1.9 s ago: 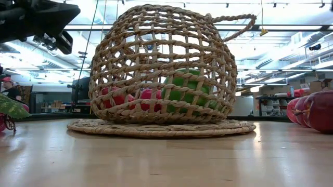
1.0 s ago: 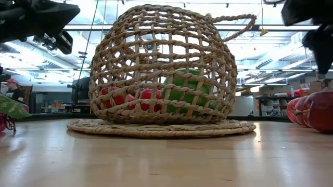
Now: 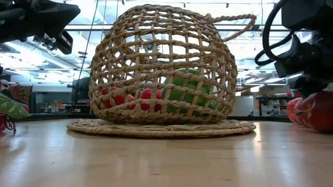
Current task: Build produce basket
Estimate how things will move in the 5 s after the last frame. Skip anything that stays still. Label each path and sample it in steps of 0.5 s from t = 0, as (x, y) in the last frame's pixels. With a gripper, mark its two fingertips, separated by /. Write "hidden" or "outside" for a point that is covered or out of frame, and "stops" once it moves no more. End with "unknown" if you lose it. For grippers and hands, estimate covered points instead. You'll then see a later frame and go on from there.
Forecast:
dark red pomegranate: (326, 112) (327, 106) (298, 66) (236, 1) hidden hidden hidden (182, 0) (178, 0) (169, 1) (165, 1)
robot's right gripper: outside/(319, 124) outside/(329, 126) (309, 69)/(291, 88) outside outside outside outside outside outside outside/(166, 5) outside

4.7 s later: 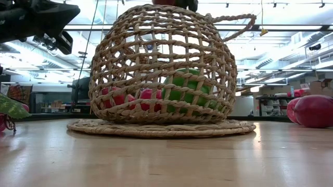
dark red pomegranate: (164, 1) (165, 1) (165, 0) (167, 2) (170, 22) (164, 42) (157, 61) (151, 83) (147, 97) stops
robot's right gripper: outside/(164, 5) outside/(163, 2) outside/(164, 4) outside/(167, 10) (159, 21)/(175, 39) (156, 28)/(170, 44) (144, 66)/(164, 81) (136, 65)/(159, 85) (137, 47)/(157, 68) (155, 32)/(176, 47) (198, 43)/(221, 48)

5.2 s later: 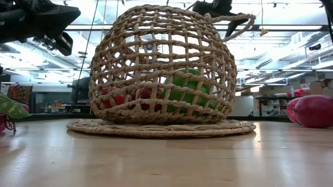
robot's right gripper: (203, 37)/(225, 42) (235, 47)/(259, 50) (245, 64)/(265, 71) (259, 65)/(273, 72) (274, 70)/(289, 79) (308, 33)/(305, 61) outside outside outside outside outside

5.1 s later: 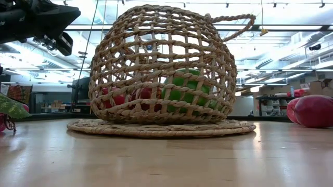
dark purple fruit: hidden hidden hidden hidden hidden hidden (161, 2) (164, 22) (155, 44) (140, 67) (127, 86)
robot's right gripper: outside outside outside outside outside outside outside/(158, 9) (153, 19)/(164, 37) (139, 33)/(151, 50) (125, 52)/(138, 66) (130, 54)/(143, 71)

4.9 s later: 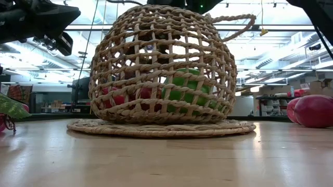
robot's right gripper: (128, 56)/(142, 72) (157, 34)/(168, 47) (211, 21)/(217, 32) (249, 36)/(254, 44) (273, 63)/(286, 70) (284, 63)/(299, 70) outside outside outside outside outside

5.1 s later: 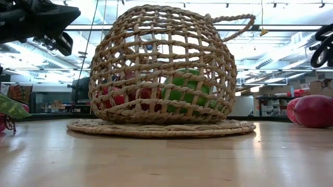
yellow starfruit: hidden hidden (322, 112) (322, 112) (322, 111) (319, 97) (312, 76) hidden hidden hidden (161, 0)
robot's right gripper: outside outside (315, 88)/(327, 93) (290, 70)/(298, 78) (301, 97)/(311, 104) (309, 106)/(317, 112) outside/(279, 39) outside outside outside outside/(158, 1)

